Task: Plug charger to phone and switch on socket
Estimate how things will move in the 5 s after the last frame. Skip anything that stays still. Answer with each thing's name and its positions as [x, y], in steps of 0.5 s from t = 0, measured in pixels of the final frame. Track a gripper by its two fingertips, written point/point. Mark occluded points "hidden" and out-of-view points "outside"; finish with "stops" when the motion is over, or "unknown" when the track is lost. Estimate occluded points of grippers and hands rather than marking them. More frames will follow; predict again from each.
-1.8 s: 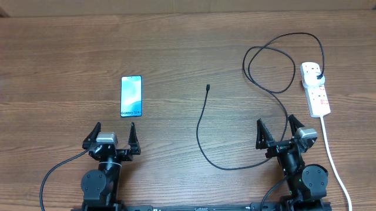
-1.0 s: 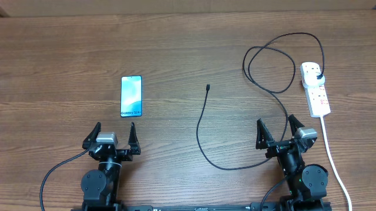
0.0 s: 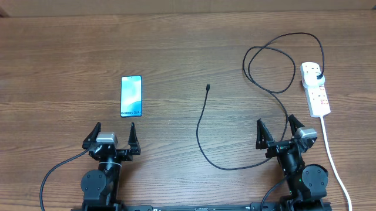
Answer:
robot's left gripper: [101, 124]/[132, 124] [98, 122]/[131, 122] [98, 122]/[131, 122] [98, 122]/[131, 122] [95, 114]/[128, 114] [92, 91]/[127, 91] [100, 77]/[133, 78] [117, 82]/[146, 81] [117, 84]/[146, 82] [107, 73]/[136, 69] [114, 85]/[140, 81]

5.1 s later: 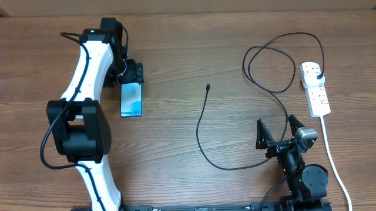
blue-screen Galaxy phone: [132, 96] [132, 96] [132, 96] [132, 96] [132, 96] [132, 96] [134, 93] [142, 86] [151, 79] [163, 73] [164, 72]
robot's left gripper: [115, 87]/[140, 83] [119, 95]/[143, 91] [121, 96]/[144, 93] [121, 97]/[144, 94] [121, 99]/[144, 97] [123, 99]/[142, 96] [123, 101]/[141, 99] [125, 87]/[144, 84] [145, 82]/[160, 71] [160, 79]/[171, 62] [161, 78]/[172, 61]

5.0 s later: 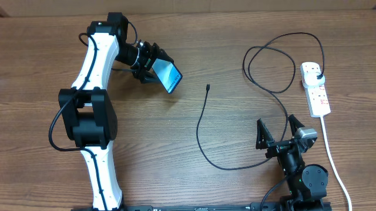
blue-screen Galaxy phone: [164, 72] [167, 71] [169, 70] stops
robot's left gripper: [161, 78]/[172, 61] [165, 80]/[174, 61] [170, 78]/[176, 58] stops

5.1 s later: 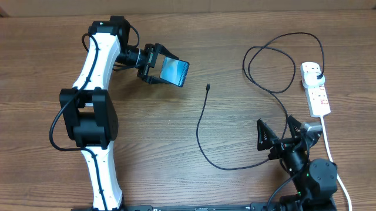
blue-screen Galaxy phone: [172, 71] [172, 76] [173, 82] [184, 87] [185, 88] [190, 91] [198, 94] [197, 93] [197, 92] [202, 86] [216, 73]
robot's left gripper: [171, 80]/[177, 59] [170, 82]/[177, 62] [170, 91]/[180, 74] [180, 95]/[189, 78] [184, 96]/[192, 79] [188, 98]/[197, 81] [194, 101]/[205, 84] [195, 101]/[205, 84] [195, 101]/[205, 84] [195, 101]/[206, 82] [199, 86]/[215, 65]
robot's right gripper: [260, 120]/[288, 117] [257, 110]/[286, 110] [235, 88]/[257, 93] [207, 84]/[218, 91] [198, 87]/[207, 93] [198, 90]/[207, 97] [200, 94]/[205, 98] [201, 94]/[204, 96] [201, 94]/[203, 95] [202, 93]/[203, 93] [215, 88]/[215, 88]

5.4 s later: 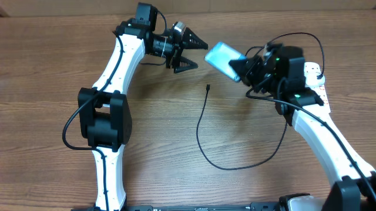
blue-screen Galaxy phone: [226, 62] [227, 45] [226, 39] [223, 40] [220, 42] [220, 42] [220, 42] [217, 40] [188, 42] [167, 47] [165, 51]
robot's left gripper: [199, 63]/[208, 45] [209, 40]/[215, 24] [214, 39]/[218, 26] [215, 37]/[218, 27] [223, 38]/[226, 31] [223, 36]/[225, 31] [224, 33]/[225, 31] [220, 31]/[220, 30] [199, 29]/[199, 29] [166, 43]/[166, 43] [168, 43]/[168, 43]
robot's right gripper: [232, 62]/[232, 62] [224, 52]/[224, 52] [227, 43]/[227, 43] [224, 45]/[224, 45] [221, 46]/[221, 46] [220, 46]/[220, 47] [221, 46]/[221, 46] [221, 40]/[220, 51] [215, 54]/[224, 76] [214, 96]/[233, 108] [210, 96]/[224, 100]

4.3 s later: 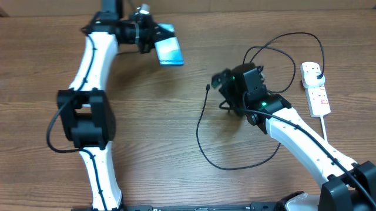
blue-screen Galaxy phone: [167, 45] [166, 49] [164, 53] [164, 56] [164, 56] [164, 56] [164, 56] [164, 56] [164, 56] [166, 56] [175, 58]
black charger cable plug: [208, 88] hidden hidden hidden hidden hidden hidden hidden hidden [204, 82] [196, 91]
robot's left gripper: [170, 37]/[170, 36] [167, 44]/[167, 43] [168, 43]/[168, 43] [173, 45]/[173, 45] stops
robot's right gripper: [216, 83]/[234, 102] [212, 105]/[228, 111] [204, 90]/[215, 93] [204, 88]/[210, 90] [206, 89]/[211, 91] [207, 91]/[211, 93] [205, 91]/[209, 92] [207, 92]/[208, 92] [207, 88]/[207, 88] [207, 88]/[207, 88] [208, 93]/[208, 93]

